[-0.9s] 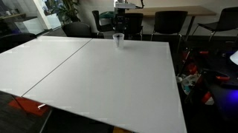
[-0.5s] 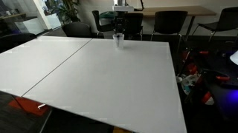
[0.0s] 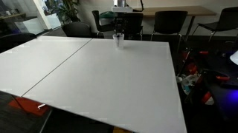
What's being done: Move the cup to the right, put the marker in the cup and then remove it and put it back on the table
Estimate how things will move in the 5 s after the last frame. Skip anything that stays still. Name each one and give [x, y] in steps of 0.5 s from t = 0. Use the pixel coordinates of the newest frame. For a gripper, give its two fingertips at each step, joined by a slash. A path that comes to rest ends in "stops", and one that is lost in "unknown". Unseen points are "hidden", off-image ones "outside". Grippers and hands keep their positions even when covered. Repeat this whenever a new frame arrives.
marker with black cap: [118, 41] [118, 41] [118, 41] [118, 41] [118, 41] [118, 41] [117, 39] [117, 32] [116, 29] [112, 34] [107, 40]
gripper: [122, 35]/[116, 35] [121, 35]/[117, 35] [122, 36]/[117, 36] [121, 37]/[117, 37] [121, 39]/[116, 39] [120, 39]/[117, 39] [118, 36]/[116, 36] [119, 31]/[116, 31] [118, 28]/[115, 28] [114, 32]/[111, 32] [110, 39]/[107, 39]

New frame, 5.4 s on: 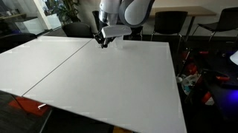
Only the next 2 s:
marker with black cap: [102, 46] [100, 53] [103, 65] [104, 64] [105, 63]
gripper: [105, 46]/[102, 47] [102, 53]/[99, 53] [106, 53]/[97, 56] [111, 54]/[98, 57] [119, 44]/[105, 46]

